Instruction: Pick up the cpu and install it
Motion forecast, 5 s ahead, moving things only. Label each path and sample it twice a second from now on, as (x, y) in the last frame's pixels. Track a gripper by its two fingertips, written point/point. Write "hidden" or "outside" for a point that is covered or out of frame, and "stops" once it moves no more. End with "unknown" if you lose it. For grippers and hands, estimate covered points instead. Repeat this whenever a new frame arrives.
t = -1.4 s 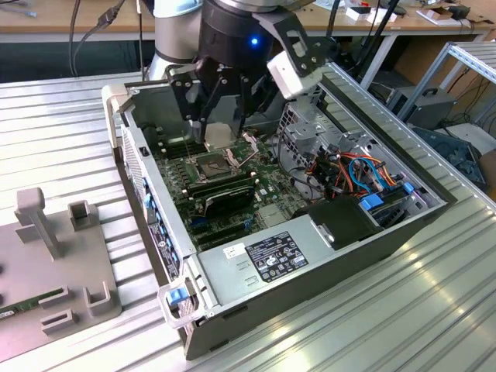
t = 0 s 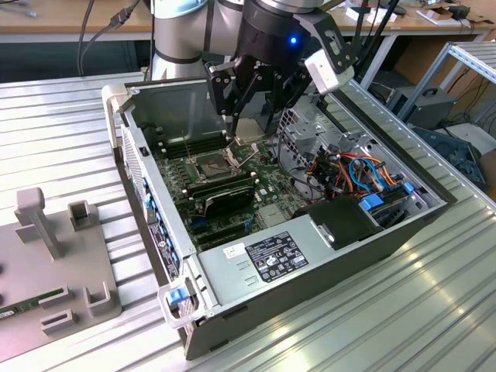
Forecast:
square silver CPU: (250, 130) (246, 131) (243, 133) (240, 134) (237, 131) (234, 128) (231, 125) (229, 122) stops
gripper: (260, 129)/(232, 133) (260, 129)/(232, 133) (258, 136)/(230, 140) (251, 133)/(225, 137) (246, 129)/(220, 132) (246, 126)/(220, 130) (241, 122)/(217, 125) (236, 118)/(212, 121) stops

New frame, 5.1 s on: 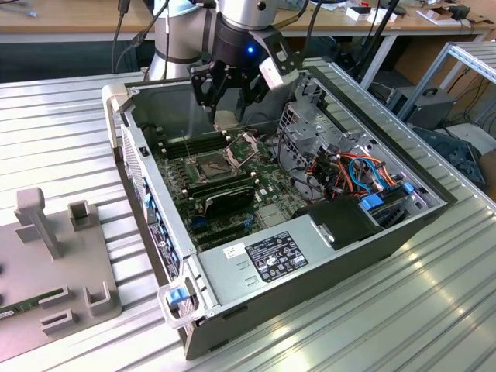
square silver CPU: (226, 119) (226, 120) (226, 120) (226, 121) (225, 121) (225, 122) (224, 123) (224, 125) (223, 126) stops
gripper: (236, 119)/(212, 121) (237, 120)/(212, 120) (238, 121)/(213, 119) (238, 122)/(213, 118) (239, 124)/(214, 118) (239, 125)/(215, 118) (239, 127)/(216, 117) (238, 128)/(217, 117) (238, 130)/(218, 118) (237, 133)/(219, 119) (235, 136)/(221, 120)

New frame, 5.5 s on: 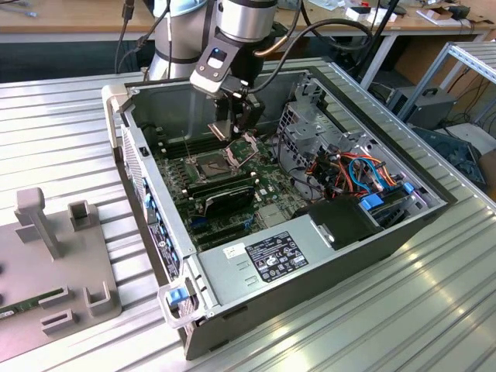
square silver CPU: (222, 130) (222, 131) (222, 132) (220, 135) (219, 138) (217, 141) (217, 143) (215, 146) (214, 150) (213, 154) (213, 158)
gripper: (234, 137)/(222, 121) (233, 139)/(223, 122) (233, 139)/(223, 123) (230, 142)/(221, 125) (228, 147)/(219, 131) (228, 149)/(218, 133) (227, 152)/(218, 135) (225, 154)/(216, 138) (223, 156)/(214, 140) (222, 161)/(213, 145) (221, 164)/(212, 149)

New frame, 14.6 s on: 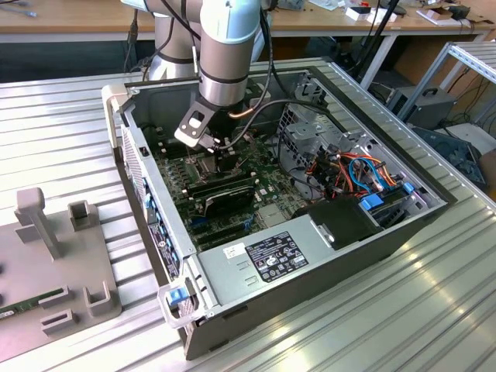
gripper: (220, 173)/(210, 155) (220, 171)/(211, 153) (221, 169)/(211, 151) (220, 168)/(212, 153) (217, 164)/(214, 157) (216, 161)/(216, 161) stops

